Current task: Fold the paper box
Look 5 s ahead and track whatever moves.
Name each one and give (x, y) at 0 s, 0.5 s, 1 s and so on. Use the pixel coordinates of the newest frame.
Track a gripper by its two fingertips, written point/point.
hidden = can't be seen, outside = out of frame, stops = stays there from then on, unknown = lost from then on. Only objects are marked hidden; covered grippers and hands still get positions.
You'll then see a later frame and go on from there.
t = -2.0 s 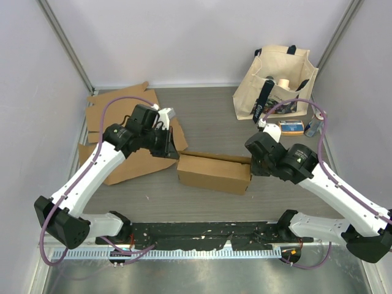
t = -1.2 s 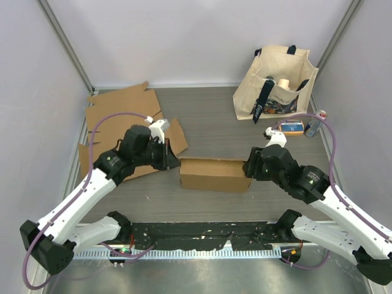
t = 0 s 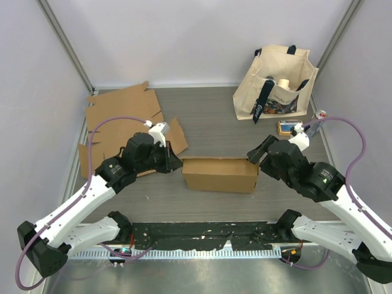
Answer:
folded brown cardboard box: (220, 175) (220, 175) (220, 175) (219, 175) (219, 176) (219, 176) (220, 175) (220, 176) (219, 177) (219, 175) (227, 164)
robot's left gripper: (182, 163)/(183, 163) (178, 168)/(190, 169) (175, 152)/(185, 148) (182, 164)/(186, 162) (181, 167)/(186, 165) (183, 170)/(187, 168) (184, 167)/(188, 165) (183, 168)/(187, 166) (184, 167)/(187, 166) (183, 167)/(188, 164) (199, 146)/(203, 143)
robot's right gripper: (249, 154)/(264, 163) (253, 163)/(261, 169) (251, 162)/(260, 167) (251, 163)/(258, 167) (253, 166)/(257, 169) (253, 170)/(260, 174) (257, 168)/(257, 168) (250, 169)/(259, 174) (257, 174)/(257, 174) (245, 168)/(256, 175) (253, 149)/(267, 151)

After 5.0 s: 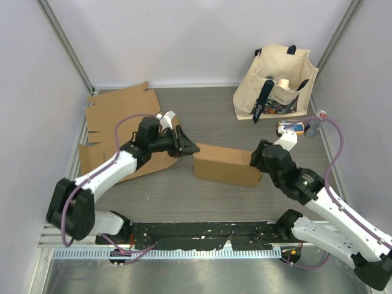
folded brown cardboard box: (227, 165) (230, 149) (219, 170) (219, 172) (243, 171) (281, 170) (298, 175) (310, 180) (314, 180) stops
die-cut cardboard box blank: (128, 134) (128, 134) (128, 134) (128, 134) (128, 134) (128, 134) (128, 134) (128, 134) (128, 134) (128, 134) (138, 133)
robot's left gripper: (196, 152)/(200, 150) (202, 139)/(207, 138) (184, 178)/(198, 179) (181, 170)/(197, 167) (195, 167)/(205, 164) (251, 163)/(258, 161) (268, 163)/(275, 161) (260, 181)/(278, 181) (151, 143)/(171, 142) (144, 178)/(163, 167) (152, 190)/(161, 171)
robot's right gripper: (251, 155)/(264, 158) (255, 147)/(267, 149) (239, 166)/(258, 169) (234, 156)/(252, 161) (239, 156)/(257, 162) (301, 155)/(316, 171) (320, 155)/(336, 172) (315, 151)/(333, 167) (194, 121)/(215, 121) (176, 137)/(188, 137) (179, 138)/(179, 138)

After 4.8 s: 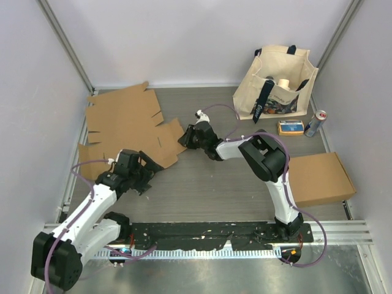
die-cut cardboard box blank: (128, 134) (160, 133) (179, 132) (182, 133) (166, 136) (139, 139) (143, 140) (155, 141) (160, 143) (155, 143) (178, 152)
robot's left gripper: (150, 185)/(162, 168) (150, 187)/(152, 168) (156, 191)/(158, 171) (164, 179)/(165, 168) (158, 165)/(158, 165) (128, 150)/(129, 150) (135, 152)/(136, 152) (139, 156)/(140, 156) (142, 159)/(142, 159) (103, 148)/(124, 158) (35, 150)/(54, 150)
robot's right gripper: (179, 141)/(182, 141) (206, 150)/(207, 150) (223, 157)/(223, 157) (222, 161)/(223, 161) (213, 168)/(216, 170) (201, 142)/(214, 131) (165, 123)/(170, 100) (150, 130)/(151, 99) (137, 127)/(137, 120) (144, 113)/(144, 113) (210, 64)/(210, 64)

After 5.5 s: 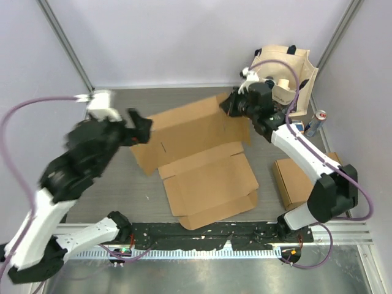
die-cut cardboard box blank: (198, 160) (192, 167) (195, 156) (195, 151) (206, 155) (205, 159) (205, 159) (206, 159) (190, 169) (187, 172) (184, 174)
robot's left gripper: (127, 119)/(152, 119) (142, 122)/(156, 114) (130, 121)/(144, 113) (151, 119)/(154, 118) (159, 124)/(160, 124) (150, 122)/(162, 122) (145, 131)/(153, 124) (155, 125)/(156, 124) (158, 113)/(158, 113) (163, 119)/(163, 119) (163, 112)/(163, 113)
robot's right gripper: (221, 104)/(221, 104) (220, 114)/(220, 114) (222, 105)/(222, 105) (219, 100)/(219, 100) (223, 100)/(235, 94) (195, 98)/(206, 86) (196, 102)/(208, 94) (192, 100)/(202, 92) (187, 111)/(192, 100) (187, 119)/(190, 107) (186, 119)/(188, 112)

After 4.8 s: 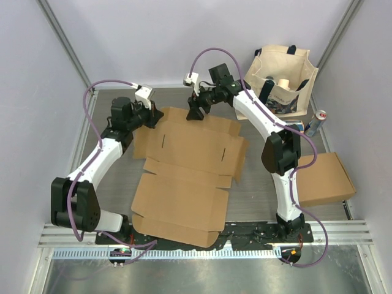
die-cut cardboard box blank: (186, 174) (185, 169) (187, 164) (186, 167) (190, 160) (195, 152) (196, 152) (197, 152) (198, 152) (197, 153) (199, 157)
robot's left gripper: (163, 113)/(163, 113) (163, 110)/(164, 111) (161, 124)/(167, 122) (141, 123)/(147, 119) (147, 133)/(151, 129) (152, 139)/(156, 133) (159, 114)/(160, 113) (145, 120)/(153, 112) (140, 120)/(154, 119) (155, 119)/(156, 119) (163, 128)/(164, 128)
robot's right gripper: (186, 120)/(189, 109) (188, 114)/(188, 114) (188, 110)/(188, 110) (190, 118)/(190, 118) (193, 101)/(193, 101) (187, 115)/(187, 115) (187, 114)/(187, 114) (188, 113)/(188, 113) (188, 112)/(188, 111) stops

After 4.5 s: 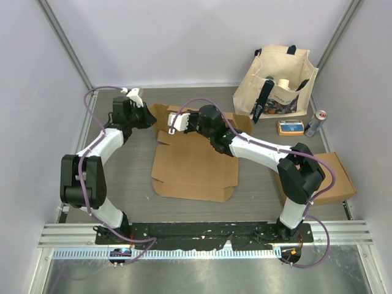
die-cut cardboard box blank: (197, 153) (199, 158) (201, 162) (202, 165) (203, 165) (204, 167) (204, 167) (202, 166) (201, 164) stops
robot's left gripper: (156, 119)/(156, 119) (164, 130)/(165, 129) (166, 138)/(167, 138) (157, 139)/(167, 136) (148, 139)/(157, 137) (160, 143)/(168, 142) (154, 147)/(166, 146) (167, 139)/(171, 139) (167, 133)/(174, 134) (172, 126)/(173, 126) (161, 137)/(168, 136)
robot's right gripper: (187, 112)/(187, 111) (188, 111)/(188, 110) (191, 124)/(191, 123) (191, 127)/(191, 126) (190, 127)/(190, 126) (191, 131)/(191, 130) (190, 130)/(190, 130) (188, 129)/(189, 128) (185, 130)/(185, 129) (188, 125)/(188, 125) (183, 130)/(183, 130)

